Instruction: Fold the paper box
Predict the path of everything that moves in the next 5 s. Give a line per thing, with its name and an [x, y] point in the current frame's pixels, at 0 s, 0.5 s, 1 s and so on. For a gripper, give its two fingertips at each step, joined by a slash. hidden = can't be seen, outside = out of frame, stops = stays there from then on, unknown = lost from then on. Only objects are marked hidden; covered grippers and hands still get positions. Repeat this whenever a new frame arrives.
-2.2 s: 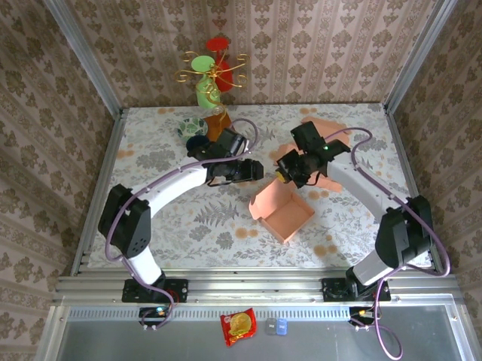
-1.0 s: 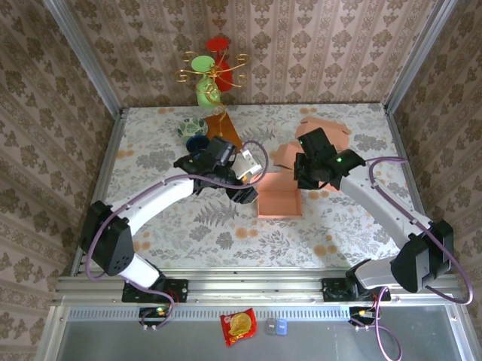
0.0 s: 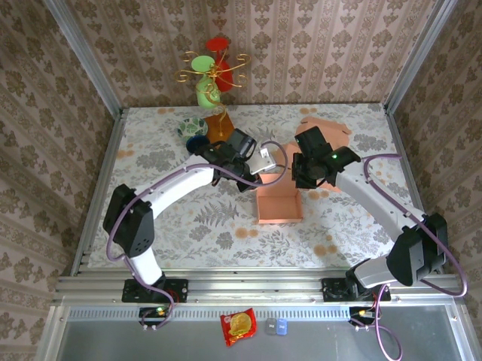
pink paper box: [279, 199] [280, 200] [271, 196] [255, 191] [254, 190] [255, 187] [256, 184] [257, 182] [256, 180] [254, 177] [252, 174]
robot's left gripper: [257, 178]/[259, 182] [258, 181]/[258, 181] [245, 175]/[245, 175] [231, 171]/[231, 171] [231, 170]/[231, 171] [232, 171]/[232, 171] [233, 169]/[233, 169] [233, 168]/[235, 169] [234, 168]/[234, 168] [230, 156]/[230, 156] [231, 158]/[231, 158]
robot's right gripper: [294, 173]/[294, 174] [294, 168]/[294, 173] [300, 141]/[311, 149] [285, 174]/[297, 172] [279, 181]/[288, 179] [281, 175]/[283, 174] [281, 172]/[281, 172] [280, 169]/[281, 169] [279, 169]/[279, 169] [272, 160]/[273, 160] [270, 161]/[271, 161]

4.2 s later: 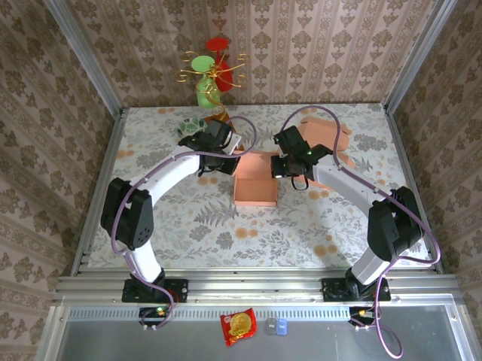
robot's left gripper: [233, 166]/[233, 166] [230, 158]/[231, 159] [231, 158]/[232, 158] [232, 166]/[232, 166] [235, 167]/[235, 167] [235, 169]/[235, 169] [235, 170]/[235, 170] [232, 169]/[237, 170] [224, 173]/[237, 176] [215, 175]/[228, 174] [227, 184]/[238, 182]
robot's right gripper: [277, 167]/[278, 167] [270, 159]/[271, 159] [270, 163]/[271, 163] [271, 168]/[271, 168] [268, 166]/[283, 172] [270, 161]/[274, 175] [262, 160]/[263, 168] [262, 165]/[262, 166] [262, 172]/[262, 173] [265, 181]/[265, 182] [269, 191]/[269, 191]

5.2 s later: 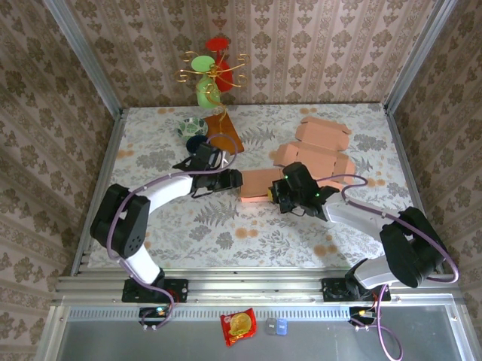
pink paper box: [261, 185] [262, 188] [263, 191] [264, 193] [265, 194] [264, 194] [262, 194] [263, 195] [265, 197] stops
robot's left gripper: [230, 184]/[241, 182] [234, 187]/[244, 185] [239, 189]/[247, 188] [239, 191]/[248, 190] [241, 193]/[249, 192] [240, 194]/[248, 193] [240, 196]/[245, 195] [241, 196]/[244, 195] [244, 196]/[246, 195] stops
robot's right gripper: [269, 193]/[269, 193] [270, 195]/[270, 196] [276, 199]/[279, 210] [288, 179]/[301, 189] [280, 193]/[289, 196] [279, 193]/[284, 194] [279, 194]/[287, 196] [280, 188]/[292, 194] [280, 196]/[294, 204] stops

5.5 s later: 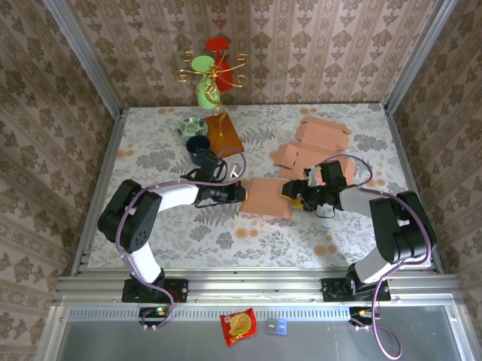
pink paper box: [267, 197] [266, 195] [265, 187] [267, 192] [267, 202] [270, 205] [275, 206] [276, 204] stops
robot's left gripper: [246, 197]/[246, 197] [246, 197]/[246, 197] [234, 185]/[244, 187] [243, 187]/[250, 206] [249, 197]/[252, 218] [252, 201]/[254, 220] [256, 201]/[258, 213] stops
robot's right gripper: [280, 193]/[290, 201] [276, 190]/[282, 197] [275, 182]/[279, 189] [278, 186]/[281, 196] [279, 195]/[281, 206] [279, 200]/[281, 212] [284, 199]/[287, 217] [310, 180]/[311, 199] [292, 204]/[297, 214] [285, 198]/[289, 206] [285, 199]/[287, 203]

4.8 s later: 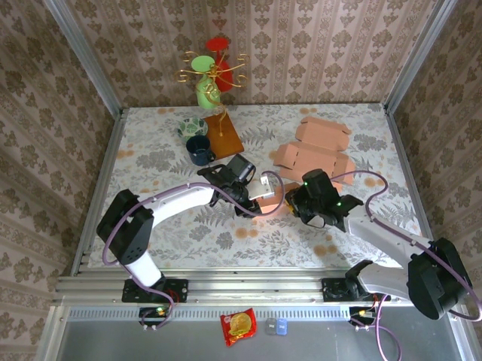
pink paper box: [276, 202] [276, 202] [268, 203] [261, 205] stops
robot's left gripper: [256, 201]/[259, 211] [256, 201]/[259, 211] [250, 201]/[253, 209] [242, 203]/[244, 211] [242, 204]/[244, 213] [242, 204]/[244, 213] [242, 202]/[244, 211] [242, 201]/[245, 209] [242, 202]/[245, 209] [243, 200]/[246, 208] [238, 189]/[246, 200]
robot's right gripper: [285, 199]/[288, 204] [284, 198]/[288, 205] [295, 177]/[303, 182] [291, 191]/[301, 190] [281, 193]/[289, 191] [283, 193]/[286, 192] stops

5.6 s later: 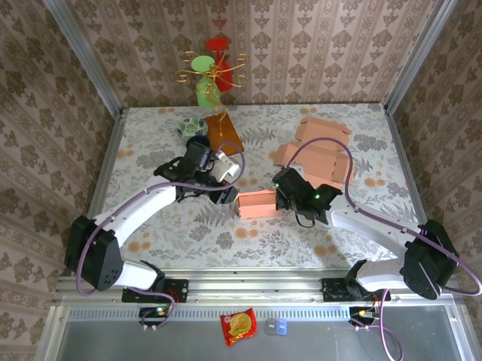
robot's left gripper: [232, 190]/[237, 195] [234, 198]/[238, 203] [236, 198]/[238, 200] [238, 197]/[238, 197] [239, 195]/[239, 195] [240, 193]/[241, 193] [241, 195]/[241, 195] [240, 196]/[240, 196] stops
robot's right gripper: [285, 194]/[285, 194] [285, 194]/[286, 194] [285, 194]/[286, 194] [285, 193]/[286, 193] [285, 192]/[286, 192] [286, 193]/[287, 193] [286, 193]/[287, 193] [286, 195]/[287, 195] [282, 191]/[298, 200] [288, 188]/[292, 208] [284, 192]/[285, 208]

